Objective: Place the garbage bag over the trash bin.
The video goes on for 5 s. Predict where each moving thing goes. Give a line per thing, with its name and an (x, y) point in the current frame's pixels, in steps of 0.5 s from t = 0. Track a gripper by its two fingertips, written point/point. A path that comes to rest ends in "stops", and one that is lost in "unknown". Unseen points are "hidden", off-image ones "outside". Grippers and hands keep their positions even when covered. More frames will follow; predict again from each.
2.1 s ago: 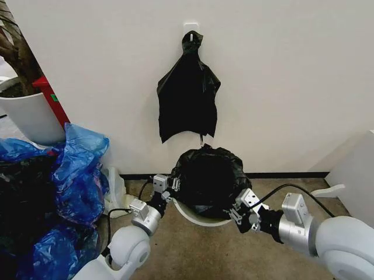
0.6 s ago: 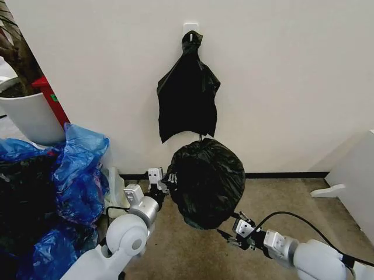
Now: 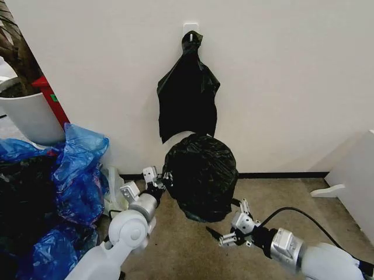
black garbage bag: (200, 177) (199, 183) (198, 176) (199, 174) (201, 172) (203, 170) (205, 170) (197, 169) (198, 179) (201, 190) (203, 201)
white round trash bin: (202, 183) (200, 185) (200, 180) (203, 177) (206, 174) (209, 172) (209, 172) (201, 171) (205, 180) (210, 190) (216, 200)
robot's left gripper: (171, 168)/(172, 168) (171, 180)/(171, 180) (170, 177)/(170, 176) (170, 174)/(170, 174) (173, 174)/(174, 173) (175, 172)/(176, 172) (176, 174)/(176, 174) (170, 169)/(171, 169) (170, 171)/(171, 170) (175, 175)/(175, 175) (180, 178)/(180, 178)
robot's right gripper: (222, 200)/(208, 226) (226, 186)/(203, 203) (233, 192)/(209, 201) (239, 209)/(218, 200) (235, 203)/(215, 197) (245, 206)/(224, 203) (251, 204)/(228, 203) (244, 205)/(220, 206) (263, 185)/(239, 182) (261, 160)/(250, 150) (253, 169)/(233, 166)

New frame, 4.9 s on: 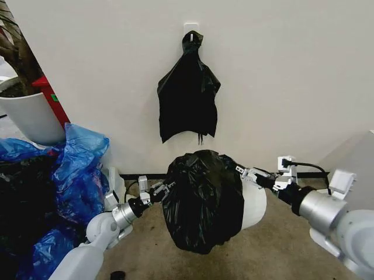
black garbage bag: (203, 200) (204, 202) (205, 203) (207, 206) (210, 207) (210, 193) (196, 181) (204, 186) (212, 190) (220, 190) (220, 190)
white round trash bin: (216, 200) (217, 202) (217, 202) (218, 204) (220, 205) (213, 192) (197, 183) (204, 187) (212, 191) (219, 192) (219, 192)
robot's left gripper: (180, 178)/(180, 178) (180, 178)/(180, 179) (179, 178)/(179, 178) (178, 180)/(179, 180) (179, 181)/(179, 181) (180, 177)/(180, 177) (171, 173)/(171, 173) (191, 180)/(192, 180) (189, 177)/(190, 177) (191, 174)/(191, 174) (190, 171)/(191, 171)
robot's right gripper: (251, 167)/(232, 163) (251, 171)/(235, 168) (248, 170)/(244, 169) (248, 165)/(248, 165) (250, 163)/(249, 163) (267, 145)/(253, 146) (248, 162)/(227, 170) (220, 179)/(213, 183) (218, 179)/(218, 179) (214, 179)/(214, 179) (212, 185)/(212, 185)

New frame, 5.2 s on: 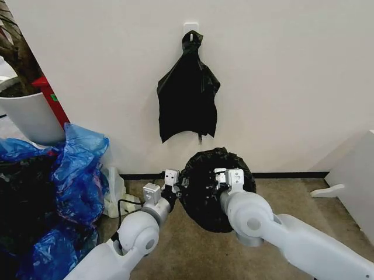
black garbage bag: (217, 190) (221, 197) (224, 197) (223, 196) (221, 192) (223, 195) (223, 200) (225, 202) (226, 204) (228, 206) (230, 208)
white round trash bin: (217, 192) (221, 199) (223, 198) (223, 198) (221, 195) (223, 197) (223, 202) (225, 203) (226, 205) (227, 207) (229, 209)
robot's left gripper: (188, 171)/(188, 171) (190, 176)/(190, 176) (191, 176)/(191, 176) (191, 175)/(191, 175) (188, 171)/(188, 171) (191, 171)/(191, 171) (190, 176)/(190, 176) (187, 177)/(188, 177) (192, 180)/(192, 180) (194, 179)/(195, 179) (198, 180)/(198, 180)
robot's right gripper: (209, 184)/(209, 184) (211, 179)/(211, 179) (212, 178)/(212, 178) (202, 191)/(202, 191) (205, 190)/(205, 190) (219, 190)/(219, 190) (219, 189)/(219, 189) (213, 187)/(213, 187) (217, 186)/(217, 186) (205, 193)/(205, 193) (203, 195)/(203, 195)

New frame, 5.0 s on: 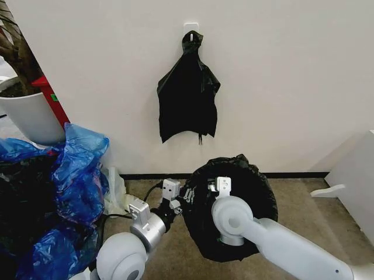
black garbage bag: (230, 208) (224, 209) (226, 207) (226, 207) (226, 209) (226, 211) (222, 210) (210, 206) (202, 219) (196, 215) (197, 207)
white round trash bin: (229, 209) (224, 211) (226, 209) (226, 209) (226, 211) (226, 212) (222, 211) (210, 208) (202, 219) (196, 215) (197, 207)
robot's left gripper: (198, 180)/(198, 180) (193, 182)/(193, 182) (192, 178)/(193, 178) (193, 180)/(193, 180) (194, 182)/(194, 182) (196, 184)/(196, 185) (192, 184)/(192, 184) (181, 189)/(181, 189) (173, 206)/(173, 206) (168, 205)/(168, 205) (170, 194)/(170, 194)
robot's right gripper: (203, 195)/(203, 195) (206, 193)/(206, 193) (207, 215)/(207, 215) (216, 205)/(216, 205) (220, 200)/(220, 200) (225, 191)/(225, 191) (214, 193)/(214, 193) (215, 187)/(215, 187) (233, 148)/(233, 148) (262, 168)/(262, 168) (261, 178)/(261, 178)

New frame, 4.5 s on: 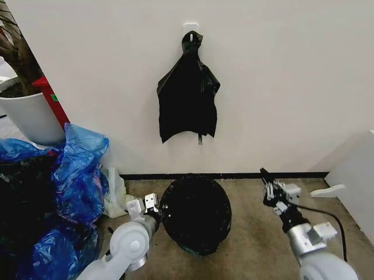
black garbage bag: (196, 215) (197, 207) (198, 202) (198, 210) (197, 214) stops
white round trash bin: (196, 215) (197, 207) (198, 203) (198, 211) (197, 214) stops
robot's left gripper: (168, 205)/(168, 205) (170, 194)/(170, 194) (171, 193)/(171, 193) (173, 200)/(178, 198) (162, 206)/(178, 200) (163, 198)/(183, 193) (121, 188)/(135, 182) (153, 220)/(161, 227) (163, 223)/(168, 227) (165, 223)/(167, 224) (165, 224)/(165, 224)
robot's right gripper: (262, 168)/(262, 168) (261, 178)/(261, 178) (260, 178)/(260, 178) (263, 174)/(259, 175) (272, 173)/(254, 173) (276, 174)/(250, 174) (276, 183)/(251, 183) (275, 186)/(250, 186) (279, 192)/(253, 192) (275, 190)/(250, 191) (274, 193)/(249, 193)

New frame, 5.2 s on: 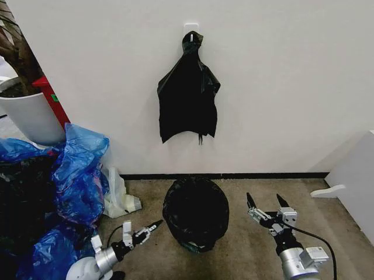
robot's left gripper: (160, 222)/(160, 222) (166, 233)/(168, 235) (140, 216)/(153, 225) (145, 209)/(160, 224) (148, 204)/(162, 218) (154, 205)/(166, 222) (164, 210)/(170, 218) (169, 217)/(169, 217) (163, 222)/(163, 222) (166, 227)/(166, 227) (158, 222)/(161, 226)
robot's right gripper: (274, 193)/(249, 194) (274, 195)/(249, 196) (275, 196)/(251, 196) (270, 195)/(247, 194) (271, 196)/(247, 195) (271, 196)/(247, 195) (269, 197)/(245, 196) stops

